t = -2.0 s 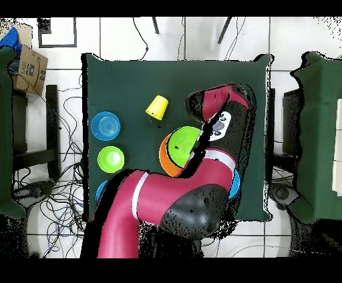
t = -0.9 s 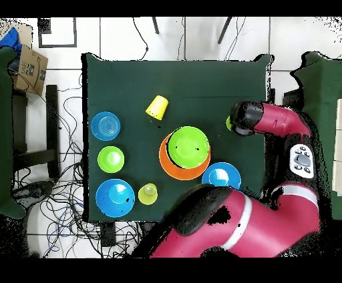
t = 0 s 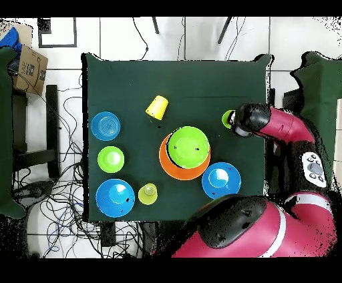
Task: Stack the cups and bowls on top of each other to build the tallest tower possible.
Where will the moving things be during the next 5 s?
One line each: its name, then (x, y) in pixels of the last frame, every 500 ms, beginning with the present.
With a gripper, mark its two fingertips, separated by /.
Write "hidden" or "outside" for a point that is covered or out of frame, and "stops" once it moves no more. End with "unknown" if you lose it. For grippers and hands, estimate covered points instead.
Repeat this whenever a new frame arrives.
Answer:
green cup: (230, 120) (214, 122) (205, 123) (194, 120) (188, 119) (185, 117) (184, 113) (182, 111) (184, 106) stops
gripper: (236, 123)/(236, 123) (222, 123)/(222, 123) (212, 127)/(212, 127) (202, 127)/(202, 127) (196, 123)/(196, 123) (193, 121)/(193, 121) (193, 116)/(193, 116) (193, 113)/(193, 113) (196, 108)/(196, 108) stops

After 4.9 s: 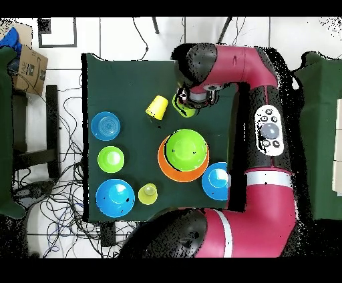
green cup: (184, 105) (184, 110) (185, 112) (184, 115) (184, 125) (184, 132) (183, 136) (181, 138) (179, 135) (178, 130) (179, 134)
gripper: (196, 107)/(196, 107) (197, 113)/(197, 113) (198, 115)/(198, 115) (197, 118)/(197, 118) (195, 130)/(195, 130) (193, 138)/(193, 138) (192, 140)/(192, 140) (190, 140)/(190, 140) (191, 138)/(191, 138) (193, 132)/(193, 132) (195, 137)/(195, 137)

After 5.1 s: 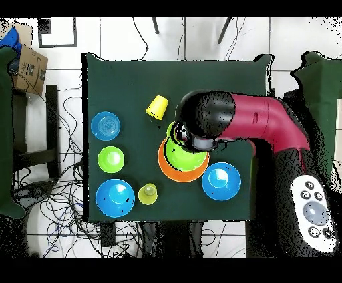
green cup: (180, 135) (177, 141) (180, 145) (184, 147) (187, 148) (187, 148) (184, 150) (182, 150) (182, 151) (183, 153) (183, 153)
gripper: (195, 137)/(195, 137) (189, 142)/(189, 142) (188, 148)/(188, 148) (192, 151)/(192, 151) (196, 148)/(196, 148) (194, 147)/(194, 147) (190, 150)/(190, 150) (188, 150)/(188, 150) (188, 151)/(188, 151) (181, 151)/(192, 151) (181, 150)/(192, 149)

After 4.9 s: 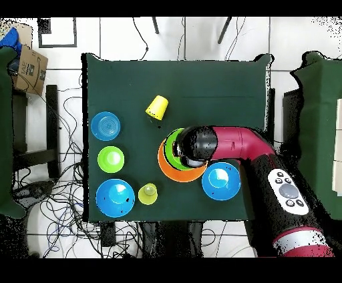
gripper: (181, 150)/(192, 150) (180, 149)/(191, 149) (180, 150)/(190, 149) (180, 150)/(191, 150) (187, 147)/(198, 147) (191, 142)/(202, 142) (198, 134)/(210, 134) (210, 123)/(221, 122) (213, 123)/(222, 118) (209, 128)/(217, 121) (208, 133)/(214, 126)

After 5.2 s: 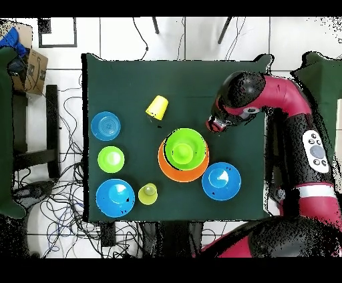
gripper: (208, 133)/(215, 126) (213, 129)/(219, 121) (214, 126)/(219, 119) (211, 126)/(216, 118) (209, 129)/(214, 122) (209, 130)/(214, 122) (211, 131)/(216, 123) (215, 133)/(220, 125) (218, 141)/(220, 133) (218, 142)/(220, 134) (214, 144)/(216, 135)

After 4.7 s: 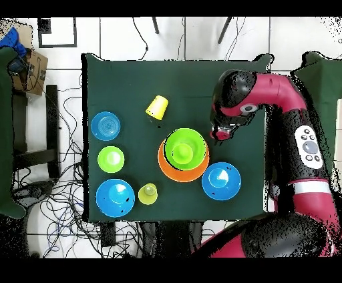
gripper: (215, 144)/(217, 135) (210, 144)/(211, 135) (210, 147)/(211, 138) (213, 149)/(214, 140) (214, 149)/(216, 139) (217, 149)/(218, 140) (218, 153)/(220, 143) (218, 156)/(219, 147) (215, 155)/(216, 145) (218, 157)/(219, 148) (218, 160)/(219, 151)

